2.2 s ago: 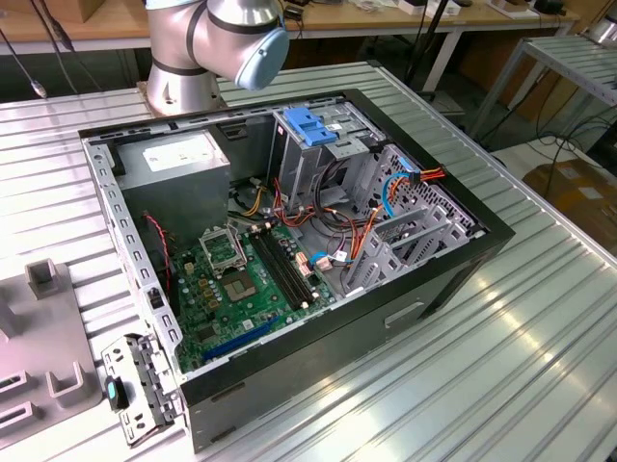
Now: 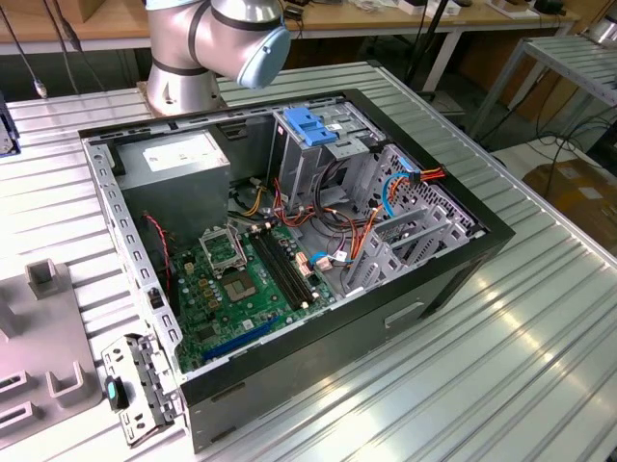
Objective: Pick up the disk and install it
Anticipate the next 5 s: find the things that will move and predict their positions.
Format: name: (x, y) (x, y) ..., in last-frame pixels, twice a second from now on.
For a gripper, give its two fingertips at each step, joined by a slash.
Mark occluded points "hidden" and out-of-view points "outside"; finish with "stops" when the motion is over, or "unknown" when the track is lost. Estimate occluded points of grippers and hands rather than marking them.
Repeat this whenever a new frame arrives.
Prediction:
hard disk in blue caddy: (7, 130) (11, 121) (12, 121) (15, 114) (18, 103) (22, 98) (26, 94) (30, 89) (33, 85) (37, 82) (41, 82)

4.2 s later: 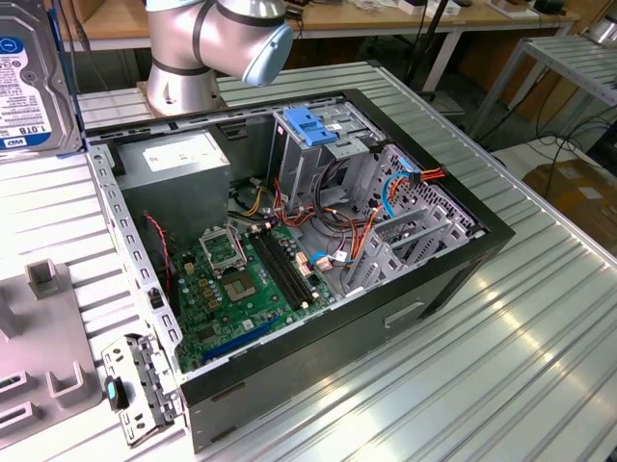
hard disk in blue caddy: (35, 83) (39, 82) (43, 82) (47, 81) (51, 80) (54, 80) (57, 79) (60, 78) (62, 77) (65, 76) (69, 75)
gripper: outside outside outside outside outside outside outside outside outside/(1, 63) (4, 42)/(9, 62) (10, 41)/(15, 62)

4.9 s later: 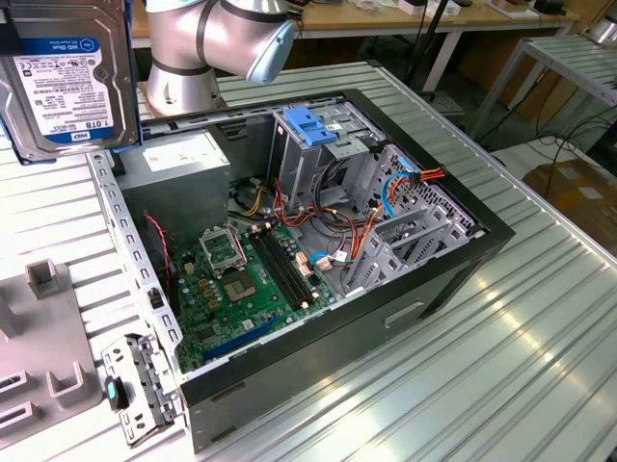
hard disk in blue caddy: (68, 75) (72, 74) (76, 74) (81, 72) (87, 72) (95, 72) (98, 73) (104, 74) (114, 73) (123, 72) (134, 71)
gripper: (9, 41)/(14, 62) (15, 41)/(21, 61) (22, 40)/(28, 61) (30, 40)/(37, 60) (39, 39)/(45, 59) (49, 39)/(56, 58) (52, 41)/(59, 61) (57, 43)/(64, 63) (71, 42)/(79, 62) (81, 41)/(89, 61) (91, 40)/(100, 59)

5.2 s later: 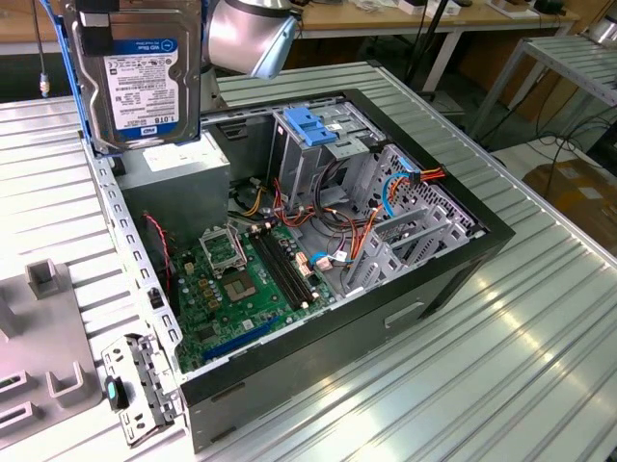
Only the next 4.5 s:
hard disk in blue caddy: (138, 71) (148, 71) (158, 70) (166, 71) (175, 72) (183, 73) (191, 75) (195, 76) stops
gripper: (96, 40)/(105, 59) (110, 39)/(118, 58) (122, 38)/(131, 56) (138, 37)/(148, 55) (149, 38)/(159, 56) (158, 44)/(168, 62) (159, 44)/(169, 62) stops

